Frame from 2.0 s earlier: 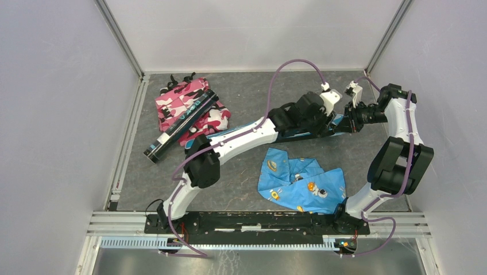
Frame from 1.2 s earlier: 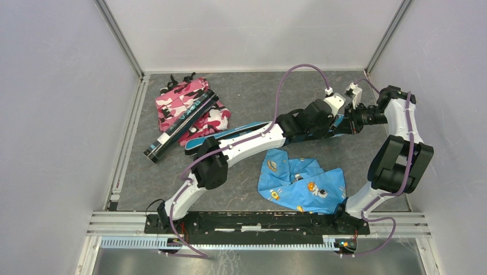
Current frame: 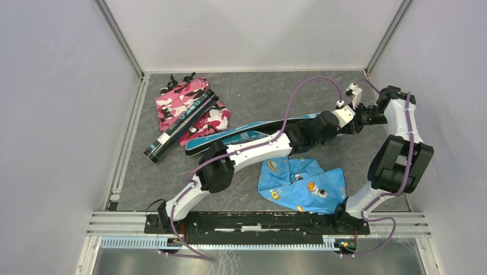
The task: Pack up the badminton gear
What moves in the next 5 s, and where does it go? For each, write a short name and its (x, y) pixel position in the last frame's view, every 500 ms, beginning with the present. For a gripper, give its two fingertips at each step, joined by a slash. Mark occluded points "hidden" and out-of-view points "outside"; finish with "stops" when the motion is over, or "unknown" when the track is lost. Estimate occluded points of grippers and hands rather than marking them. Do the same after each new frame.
robot's left gripper: (325, 127)/(325, 127) (327, 130)/(327, 130) (325, 130)/(325, 130) (322, 128)/(322, 128) (321, 128)/(321, 128) (296, 126)/(296, 126) (319, 126)/(324, 130) (318, 135)/(325, 139) (319, 136)/(319, 137) (309, 131)/(310, 135) (293, 116)/(297, 131)

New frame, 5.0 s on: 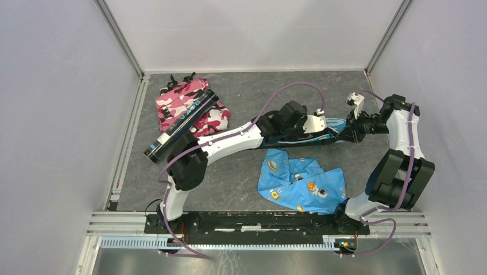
blue racket bag: (263, 136) (263, 132) (260, 132) (259, 135) (259, 138) (259, 138) (256, 139) (253, 137) (252, 138) stops
robot's left gripper: (293, 116)/(297, 131) (295, 130)/(295, 130) (292, 122)/(292, 122) (293, 126)/(293, 126) (294, 127)/(294, 129) (294, 130)/(294, 146) (289, 137)/(289, 140) (287, 136)/(287, 137) (293, 127)/(293, 143) (311, 125)/(307, 140) (308, 128)/(302, 142)
robot's right gripper: (336, 137)/(337, 136) (337, 130)/(339, 128) (334, 129)/(341, 119) (332, 132)/(338, 121) (337, 129)/(337, 128) (336, 127)/(336, 127) (332, 133)/(336, 123) (325, 138)/(328, 127) (325, 134)/(325, 133) stops

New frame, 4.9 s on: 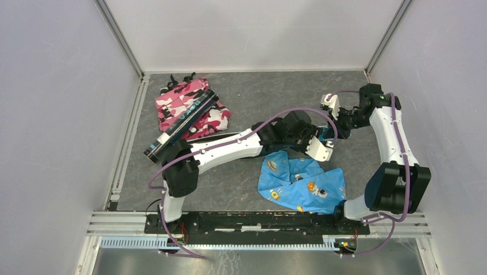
blue racket bag: (250, 141) (249, 141) (250, 136) (251, 133) (252, 137) (253, 136) (252, 134) (253, 130) (256, 123) stops
black shuttlecock tube: (181, 125) (181, 125) (180, 125) (180, 124) (178, 124) (178, 123) (178, 121) (175, 115) (171, 107) stops
robot's left gripper: (310, 127)/(305, 140) (302, 133)/(296, 143) (296, 138)/(296, 138) (295, 132)/(295, 132) (296, 135)/(296, 136) (296, 129)/(298, 140) (293, 116)/(298, 132) (298, 127)/(303, 141) (297, 123)/(299, 127) (301, 129)/(301, 129) (309, 127)/(309, 127)
robot's right gripper: (324, 135)/(324, 134) (322, 136)/(323, 134) (321, 138)/(323, 130) (323, 136)/(326, 126) (319, 134)/(320, 131) (318, 132)/(318, 132) stops

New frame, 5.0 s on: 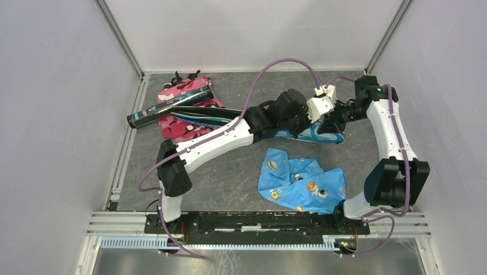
robot's left gripper: (309, 126)/(309, 126) (301, 116)/(301, 116) (295, 103)/(297, 106) (293, 101)/(298, 111) (282, 100)/(289, 116) (277, 101)/(284, 121) (298, 116)/(305, 129) (301, 113)/(309, 124) (306, 118)/(313, 126) (307, 121)/(312, 127) (309, 122)/(311, 124)

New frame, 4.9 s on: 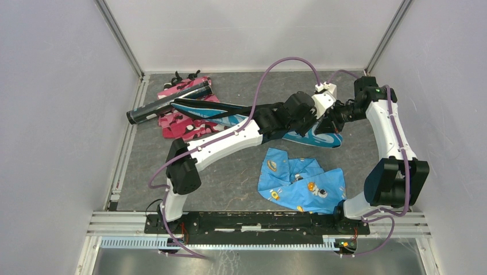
robot's left gripper: (309, 121)/(312, 125) (310, 123)/(311, 124) (310, 123)/(310, 123) (304, 122)/(304, 122) (301, 121)/(301, 121) (288, 120)/(288, 120) (263, 118)/(263, 118) (236, 115)/(236, 115) (236, 115)/(242, 121) (246, 119)/(249, 123) (253, 128)/(253, 128)

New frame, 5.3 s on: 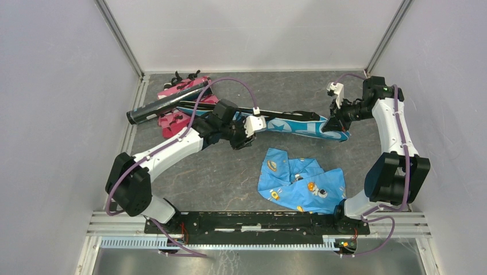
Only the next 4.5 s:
robot's left gripper: (249, 136)/(251, 144) (250, 116)/(258, 123) (251, 115)/(259, 118) (251, 113)/(259, 115) (252, 116)/(257, 117) (256, 112)/(256, 112) (255, 112)/(255, 112) (251, 111)/(251, 111) (251, 112)/(256, 115) (255, 116)/(261, 119)

